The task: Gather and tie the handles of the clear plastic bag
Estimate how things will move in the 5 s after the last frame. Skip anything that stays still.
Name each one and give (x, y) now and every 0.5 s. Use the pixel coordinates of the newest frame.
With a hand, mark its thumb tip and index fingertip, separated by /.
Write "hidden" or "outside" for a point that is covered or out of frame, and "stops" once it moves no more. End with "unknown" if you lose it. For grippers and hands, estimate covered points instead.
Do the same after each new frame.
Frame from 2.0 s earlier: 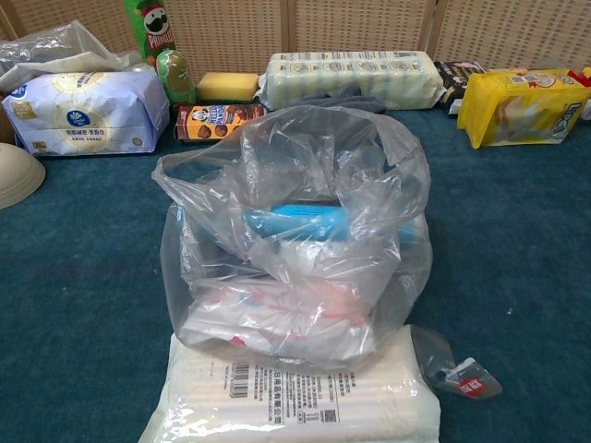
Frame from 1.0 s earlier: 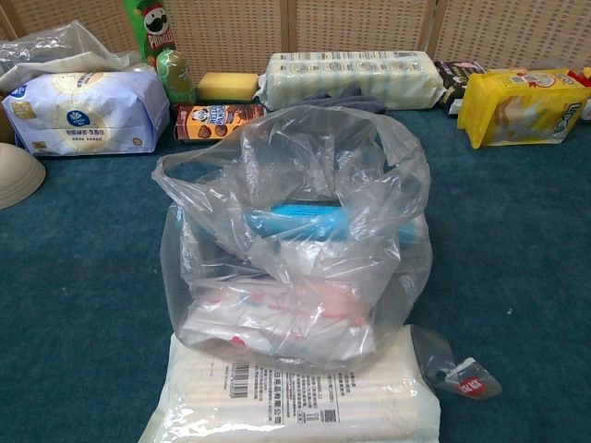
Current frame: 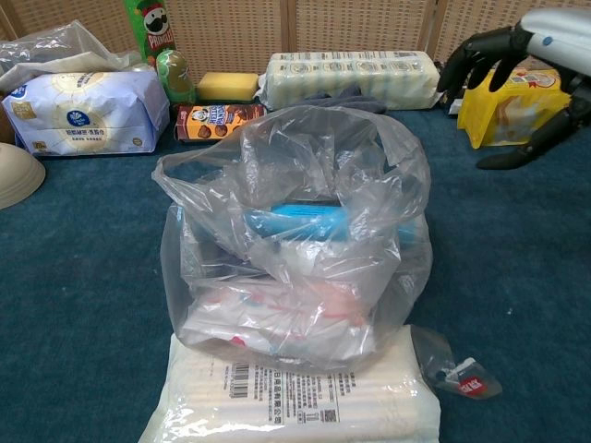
clear plastic bag: (295, 242) (295, 242) (291, 242) (292, 238) (295, 224) (298, 209) (297, 227) stops
right robot hand: (477, 165)/(440, 90) (414, 179)/(368, 113) (365, 169)/(328, 106) (342, 119)/(340, 86) (344, 41)/(371, 16) (384, 7)/(406, 0) (408, 105)/(382, 40) (437, 115)/(409, 51) (437, 34)/(427, 42) (426, 35)/(416, 65) (374, 41)/(359, 79)

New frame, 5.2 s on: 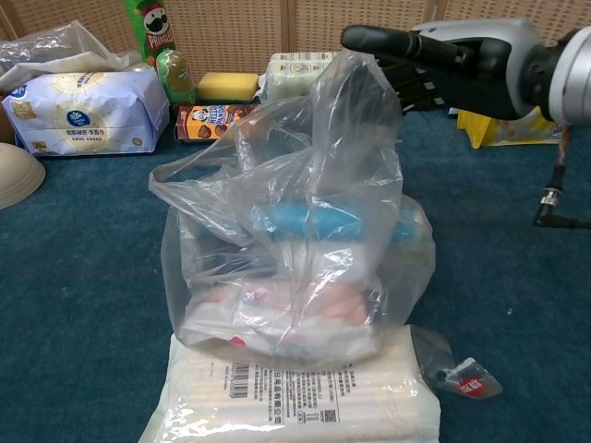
clear plastic bag: (295, 229) (291, 221) (295, 205) (302, 184) (307, 186) (304, 181) (296, 185) (295, 182) (295, 178) (297, 177) (300, 173)
right robot hand: (343, 38)/(325, 80) (340, 0)/(268, 50) outside outside outside outside outside outside outside outside outside

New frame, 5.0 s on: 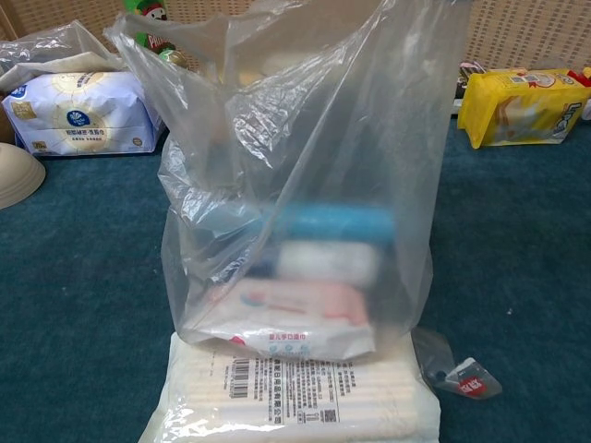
clear plastic bag: (300, 173) (292, 159) (297, 150) (303, 157) (309, 162) (303, 163) (312, 167) (308, 168) (306, 168) (310, 167) (315, 167)
pink and white wet wipes pack: (279, 318) (281, 310) (282, 303) (281, 307) (280, 312) (280, 316) (280, 315) (280, 313) stops

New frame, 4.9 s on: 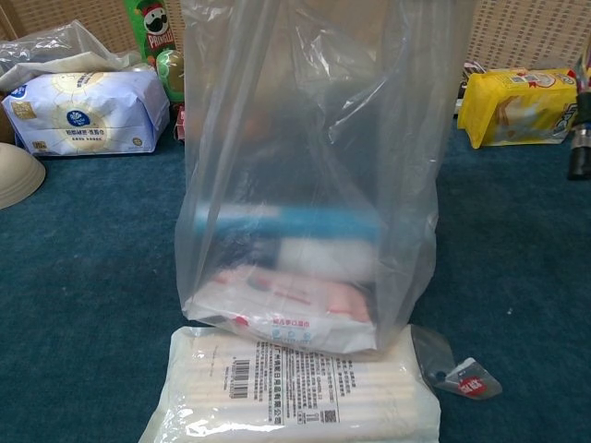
clear plastic bag: (315, 167) (318, 168) (318, 168) (316, 172) (316, 172) (316, 174) (318, 174) (325, 173) (331, 170) (342, 156) (351, 140)
blue plastic roll: (312, 222) (315, 222) (316, 222) (316, 222) (316, 222) (316, 222) (316, 222) (318, 222) (319, 222) (324, 219) (329, 214)
pink and white wet wipes pack: (282, 309) (282, 309) (282, 309) (281, 312) (281, 312) (280, 314) (281, 313) (283, 310) (284, 308) (292, 294) (301, 276)

